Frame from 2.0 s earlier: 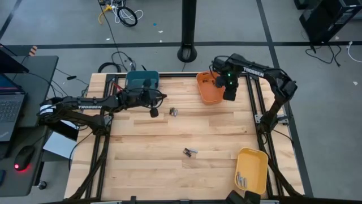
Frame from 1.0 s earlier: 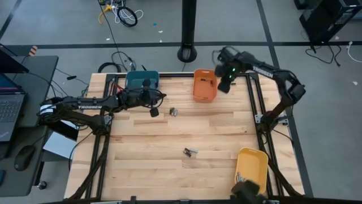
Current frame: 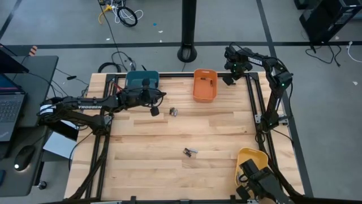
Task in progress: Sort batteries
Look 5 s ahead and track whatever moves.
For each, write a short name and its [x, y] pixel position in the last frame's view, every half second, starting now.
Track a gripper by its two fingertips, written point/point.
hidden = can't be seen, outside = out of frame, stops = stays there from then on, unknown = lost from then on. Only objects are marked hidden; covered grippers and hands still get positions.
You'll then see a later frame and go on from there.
black battery: hidden hidden hidden hidden hidden hidden [232, 118] [226, 133] hidden hidden hidden
robot's left gripper: [166, 93]/[166, 94] [166, 93]/[166, 94] [166, 93]/[166, 94] [166, 93]/[166, 94] [166, 93]/[166, 94] [166, 93]/[166, 94] [166, 93]/[166, 94] [167, 97]/[167, 97] [169, 103]/[169, 104] [170, 110]/[170, 111] [170, 112]/[170, 113]
robot's right gripper: [236, 81]/[236, 81] [235, 82]/[236, 82] [231, 82]/[231, 82] [230, 83]/[230, 83] [231, 81]/[231, 81] [232, 85]/[232, 85] [232, 82]/[232, 82] [224, 91]/[224, 91] [222, 137]/[222, 136] [221, 152]/[221, 151] [218, 151]/[219, 150]

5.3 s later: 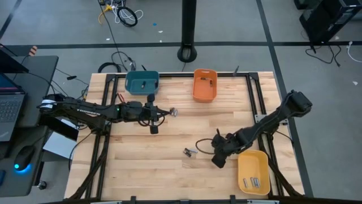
robot's left gripper: [170, 113]/[170, 113] [170, 113]/[170, 113] [170, 113]/[170, 113] [170, 113]/[170, 114] [170, 113]/[170, 114] [170, 113]/[170, 114] [171, 111]/[171, 112] [171, 104]/[171, 104] [168, 95]/[168, 96] stops
robot's right gripper: [217, 156]/[219, 153] [221, 154]/[223, 151] [221, 150]/[223, 147] [223, 149]/[224, 146] [223, 148]/[223, 147] [217, 146]/[218, 145] [207, 126]/[208, 125] [204, 86]/[205, 85] [201, 82]/[202, 81] [203, 88]/[203, 87] [202, 86]/[203, 83]

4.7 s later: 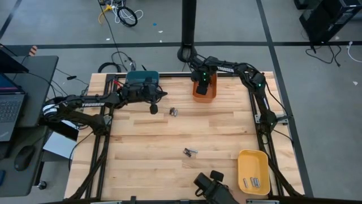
robot's left gripper: [167, 93]/[167, 94] [167, 93]/[168, 94] [166, 104]/[166, 104] [165, 112]/[165, 112] [170, 108]/[171, 110] [171, 106]/[172, 115] [173, 105]/[175, 114] [177, 110]/[177, 111] [177, 109]/[179, 112] stops
robot's right gripper: [202, 88]/[203, 87] [202, 86]/[203, 82] [198, 100]/[198, 99] [192, 114]/[192, 114] [191, 113]/[191, 113] stops

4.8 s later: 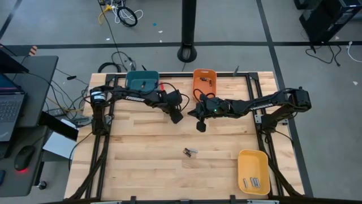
silver battery: hidden hidden hidden hidden hidden hidden hidden hidden hidden [204, 129] [224, 150]
robot's left gripper: [175, 110]/[178, 113] [176, 112]/[178, 116] [174, 116]/[175, 118] [176, 118]/[176, 119] [181, 120]/[181, 122] [183, 122]/[182, 123] [185, 122]/[185, 123] [185, 122]/[185, 123] [188, 114]/[188, 118] [183, 110]/[183, 115] [178, 108]/[179, 113]
robot's right gripper: [188, 114]/[188, 113] [188, 114]/[188, 114] [190, 116]/[190, 115] [196, 123]/[196, 123] [187, 124]/[188, 121] [186, 124]/[187, 120] [186, 124]/[187, 121] [187, 123]/[187, 122] [189, 121]/[190, 120] [206, 130]/[206, 128] [232, 155]/[233, 153]

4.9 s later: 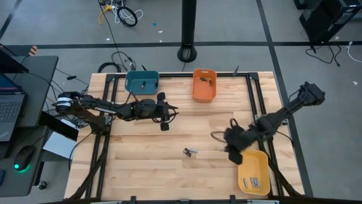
yellow bin: [253, 172] [253, 172] [253, 171] [248, 168] [245, 163] [244, 159] [243, 155] [243, 155] [245, 157] stops
silver battery: [224, 150] hidden hidden hidden hidden hidden hidden [243, 147] [245, 148] stops
robot's left gripper: [178, 108]/[179, 113] [179, 107]/[180, 112] [179, 106]/[180, 111] [179, 106]/[179, 111] [179, 106]/[179, 111] [178, 106]/[179, 111] [178, 106]/[179, 111] [178, 106]/[179, 111] [176, 105]/[177, 110] [179, 114]/[179, 117] [174, 121]/[174, 122]
robot's right gripper: [225, 151]/[225, 149] [247, 162]/[248, 161] [247, 164]/[248, 163] [249, 166]/[251, 163] [252, 156]/[254, 152] [242, 140]/[242, 139] [229, 146]/[229, 146] [231, 130]/[231, 130] [233, 138]/[233, 138] [219, 132]/[220, 131] [203, 133]/[203, 133]

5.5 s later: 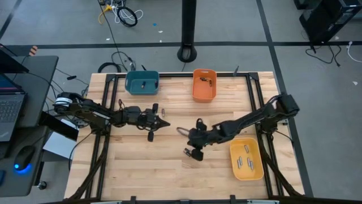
slim silver battery: hidden hidden hidden hidden hidden hidden hidden hidden [208, 125] [213, 119] [217, 112]
robot's right gripper: [188, 144]/[188, 143] [185, 152]/[186, 148] [186, 150]/[187, 147] [186, 150]/[188, 146] [186, 149]/[188, 145] [190, 149]/[193, 145] [191, 148]/[194, 144] [196, 148]/[197, 143] [202, 161]/[201, 155] [207, 172]/[206, 166] [205, 169]/[204, 163]

